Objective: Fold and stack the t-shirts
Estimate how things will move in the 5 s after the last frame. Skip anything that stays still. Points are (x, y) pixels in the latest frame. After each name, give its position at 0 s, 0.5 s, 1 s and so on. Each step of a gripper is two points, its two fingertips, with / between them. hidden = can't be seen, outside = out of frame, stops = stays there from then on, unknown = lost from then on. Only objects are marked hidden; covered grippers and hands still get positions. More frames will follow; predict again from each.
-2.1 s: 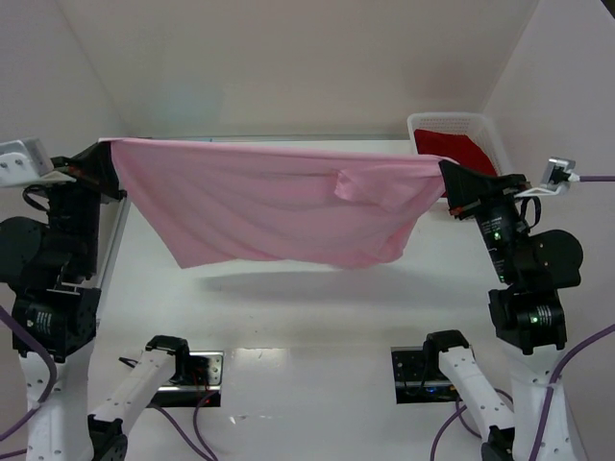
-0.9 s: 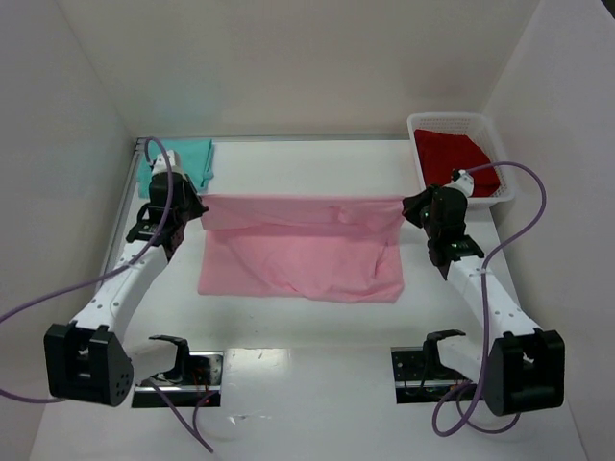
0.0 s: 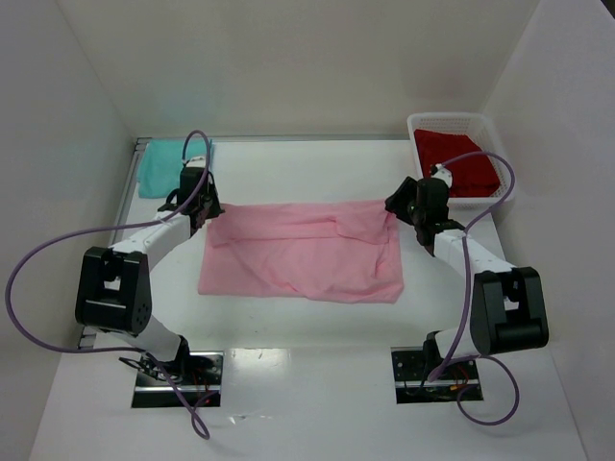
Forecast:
robot's right gripper: (387, 200)/(403, 209) (379, 195)/(397, 204) (372, 201)/(386, 209) (386, 202)/(394, 208) (385, 207)/(390, 212) (385, 192)/(391, 198) (382, 186)/(389, 193) (382, 189)/(392, 199) (386, 189)/(394, 198) (385, 189)/(392, 198) (388, 193)/(388, 193)

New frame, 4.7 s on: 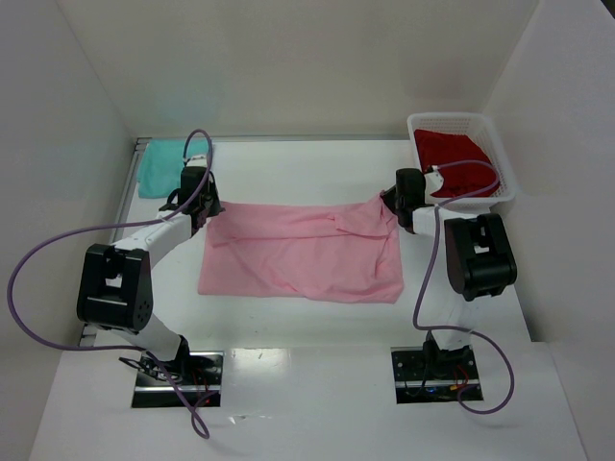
pink t-shirt: (305, 251) (303, 247) (294, 195) (293, 172) (305, 180) (312, 173) (314, 180) (315, 180) (306, 182) (294, 207) (309, 255)
robot's left gripper: (215, 204)/(215, 204) (213, 204)/(213, 204) (170, 140)/(170, 140) (118, 114)/(118, 114) (135, 114)/(135, 114) (141, 108)/(141, 108) (138, 115)/(138, 115) (150, 117)/(150, 117) (165, 117)/(165, 117) (128, 137)/(128, 137) (111, 142)/(111, 142)
robot's right gripper: (386, 194)/(389, 197) (389, 191)/(389, 191) (436, 124)/(436, 124) (481, 115)/(481, 115) (473, 124)/(473, 124) (493, 132)/(493, 132) (493, 129)/(493, 129) (485, 129)/(485, 129) (474, 128)/(474, 128) (483, 144)/(483, 144) (497, 144)/(497, 144)

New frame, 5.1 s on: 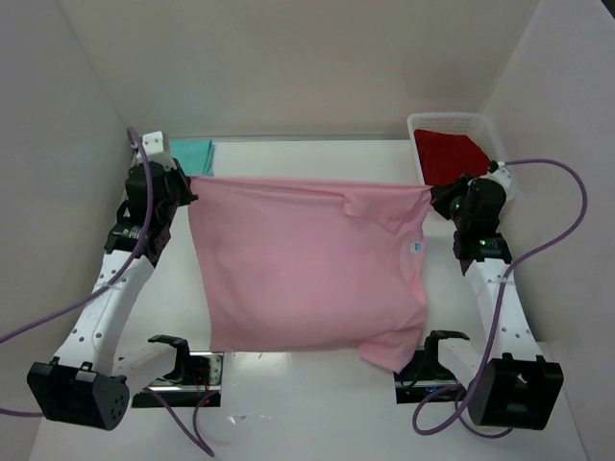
pink t-shirt: (313, 266) (313, 249) (310, 230) (299, 200) (294, 235) (301, 278) (311, 260) (310, 249) (309, 240) (307, 237) (307, 235)
robot's left gripper: (187, 178)/(187, 178) (199, 190)/(199, 190) (195, 178)/(195, 178) (155, 151)/(155, 151) (91, 192)/(91, 192) (143, 176)/(143, 176) (179, 196)/(179, 196) (196, 193)/(196, 193) (203, 166)/(203, 166) (213, 161)/(213, 161) (209, 160)/(209, 160)
robot's right gripper: (435, 188)/(435, 188) (418, 188)/(418, 188) (408, 174)/(408, 174) (440, 146)/(440, 146) (491, 173)/(491, 173) (467, 175)/(467, 175) (422, 206)/(422, 206) (414, 204)/(414, 204) (406, 171)/(406, 171) (396, 168)/(396, 168) (395, 166)/(395, 166)

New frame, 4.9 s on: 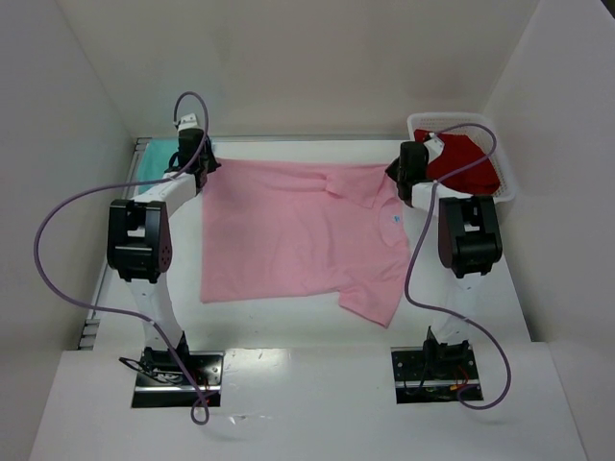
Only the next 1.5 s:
robot's right gripper: (395, 167)/(395, 167) (389, 162)/(396, 167) (376, 166)/(384, 171) (373, 171)/(382, 177)

